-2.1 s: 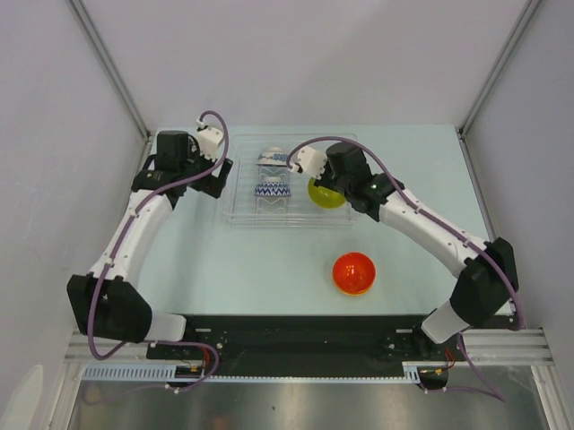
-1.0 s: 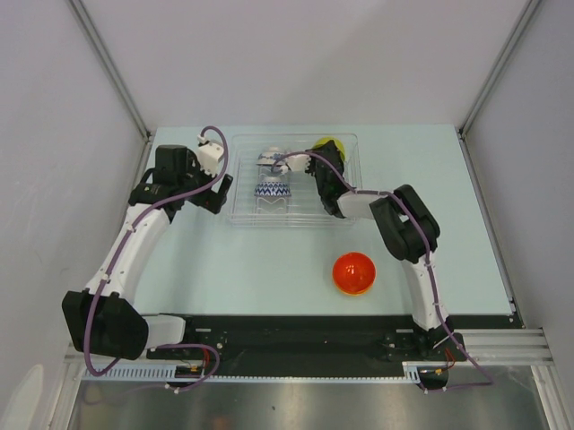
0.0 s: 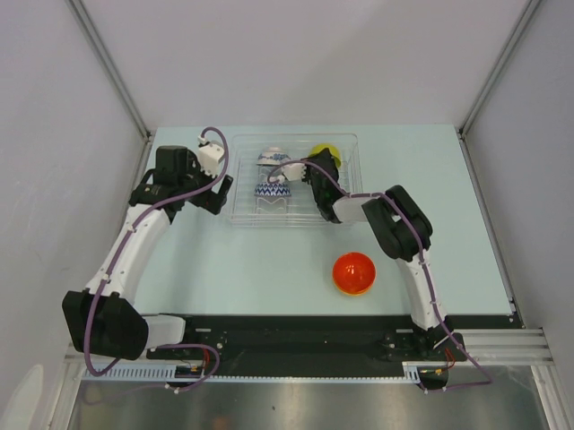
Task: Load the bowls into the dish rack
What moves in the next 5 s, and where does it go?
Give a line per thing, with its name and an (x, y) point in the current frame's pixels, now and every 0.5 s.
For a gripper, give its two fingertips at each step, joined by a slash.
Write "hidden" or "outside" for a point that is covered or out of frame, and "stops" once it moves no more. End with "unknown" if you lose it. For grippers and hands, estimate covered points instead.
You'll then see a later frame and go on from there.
robot's right gripper: (325, 150)/(325, 150) (325, 155)/(325, 151) (322, 159)/(324, 152) (323, 165)/(325, 155) (326, 182)/(327, 172) (327, 189)/(329, 178) (328, 196)/(330, 183) (320, 188)/(323, 174) (313, 191)/(317, 178) (324, 184)/(329, 171) (327, 185)/(333, 170)

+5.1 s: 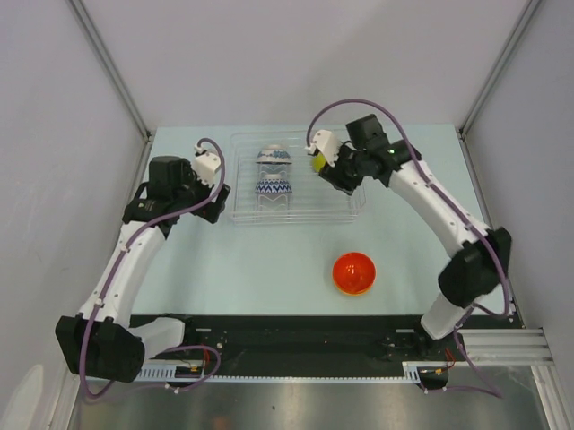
red bowl: (353, 272) (353, 272) (353, 272) (356, 272) (357, 267) (346, 237) (325, 178) (325, 152) (322, 151) (317, 162) (313, 162)
robot's left gripper: (196, 189)/(223, 206) (195, 196)/(222, 213) (193, 198)/(221, 215) (194, 201)/(222, 218) (196, 202)/(223, 219) (198, 194)/(224, 209) (202, 178)/(228, 192) (205, 179)/(230, 193) (205, 178)/(230, 193) (205, 175)/(230, 189) (204, 174)/(229, 188)
robot's right gripper: (336, 188)/(343, 172) (371, 254)/(378, 239) (368, 264)/(374, 253) (364, 264)/(367, 259) (364, 250)/(364, 250) (355, 214)/(355, 214) (335, 154)/(335, 154) (332, 141)/(332, 141) (324, 138)/(324, 138) (319, 152)/(319, 152) (313, 152)/(313, 152)

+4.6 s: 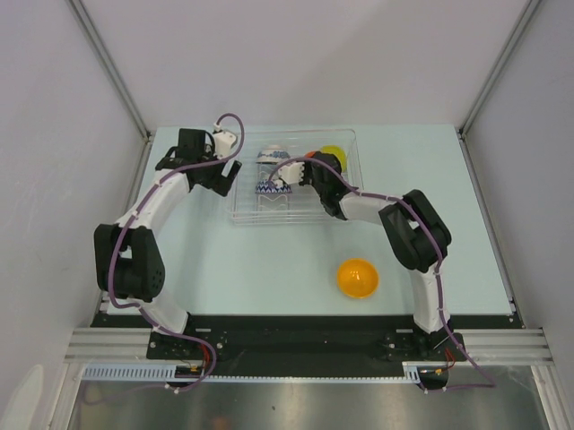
red bowl: (317, 163) (313, 162) (312, 162) (312, 163) (313, 166) (314, 169) hidden hidden hidden (323, 185) (327, 183)
robot's right gripper: (317, 153)/(317, 153) (313, 151)/(313, 151) (310, 152)/(310, 152) (310, 154)/(310, 154) (311, 159)/(311, 157) (312, 167)/(312, 160) (314, 174)/(313, 161) (316, 180)/(314, 167) (317, 190)/(315, 177) (315, 200)/(313, 187) (312, 193)/(312, 180)

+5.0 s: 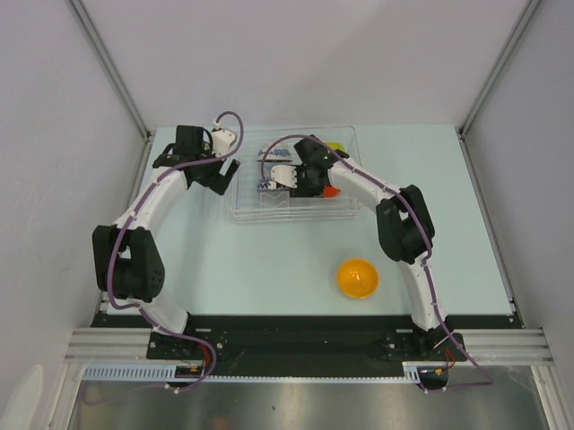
red bowl: (326, 183) (335, 183) (339, 182) (339, 182) (339, 182) (339, 182) (339, 182) (339, 182) hidden hidden hidden
orange-yellow bowl: (357, 279) (357, 279) (357, 279) (357, 279) (357, 279) (357, 279) (360, 280) (357, 262) (335, 196) (315, 162) (315, 155)
robot's left gripper: (202, 171)/(227, 186) (201, 171)/(226, 186) (200, 173)/(225, 188) (198, 174)/(223, 189) (185, 176)/(212, 190) (185, 176)/(211, 190) (188, 175)/(214, 188) (187, 174)/(214, 188) (188, 175)/(214, 189) stops
robot's right gripper: (312, 194)/(311, 181) (323, 188)/(324, 175) (322, 179)/(326, 165) (371, 223)/(375, 208) (372, 254)/(375, 241) (367, 263)/(370, 251) (366, 273)/(368, 264) (364, 258)/(364, 258) (346, 174)/(346, 174) (319, 140)/(319, 140) (320, 134)/(320, 134)

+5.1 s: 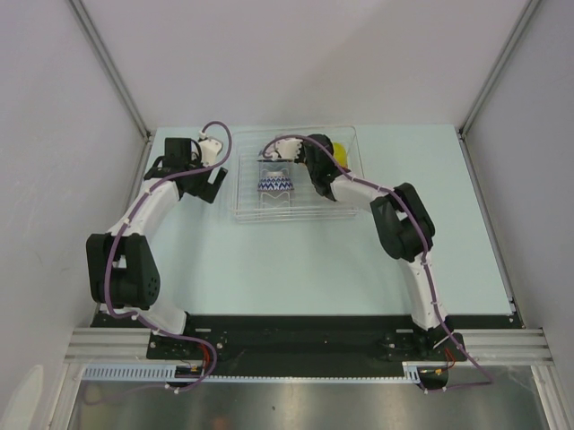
orange-yellow bowl: (316, 154) hidden (313, 159) (312, 159) hidden hidden hidden (307, 175) stops
robot's right gripper: (319, 136)/(319, 136) (316, 138)/(316, 138) (313, 146)/(313, 146) (313, 148)/(313, 148) (312, 158)/(312, 154) (310, 169)/(310, 158) (313, 181)/(312, 168) (320, 194)/(318, 182) (325, 171)/(326, 161) (332, 149)/(335, 139) (341, 163)/(344, 153)

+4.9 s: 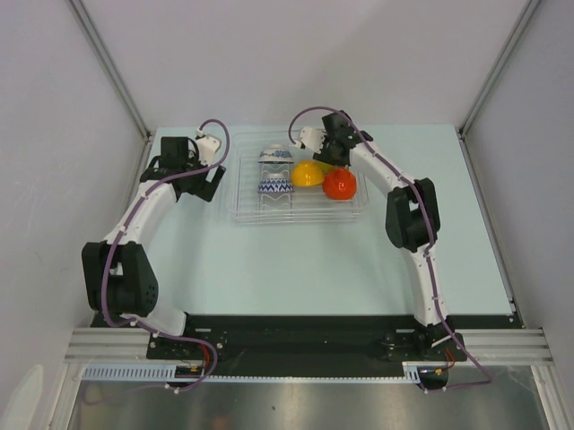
lime green bowl: (331, 161) (331, 166) (330, 169) (331, 170) (333, 168) (335, 171) stops
red bowl: (339, 185) (339, 188) (336, 195) (334, 201) (333, 204) (338, 205) (341, 205) (342, 208) (343, 216) stops
orange-yellow bowl: (307, 174) (307, 176) (305, 180) (305, 182) (307, 183) (308, 186) (309, 188) (310, 190) (312, 194) stops
robot's left gripper: (186, 177)/(213, 191) (187, 179)/(213, 193) (194, 181)/(219, 195) (196, 182)/(221, 196) (198, 183)/(223, 197) (198, 183)/(223, 197) (200, 183)/(224, 198) (201, 187)/(225, 201) stops
robot's right gripper: (339, 161)/(342, 151) (345, 172)/(348, 163) (348, 185)/(349, 176) (349, 197)/(349, 189) (345, 203)/(345, 192) (347, 199)/(347, 187) (340, 185)/(341, 174) (335, 192)/(336, 181) (340, 199)/(341, 190) (331, 203)/(332, 193) (306, 188)/(308, 177)

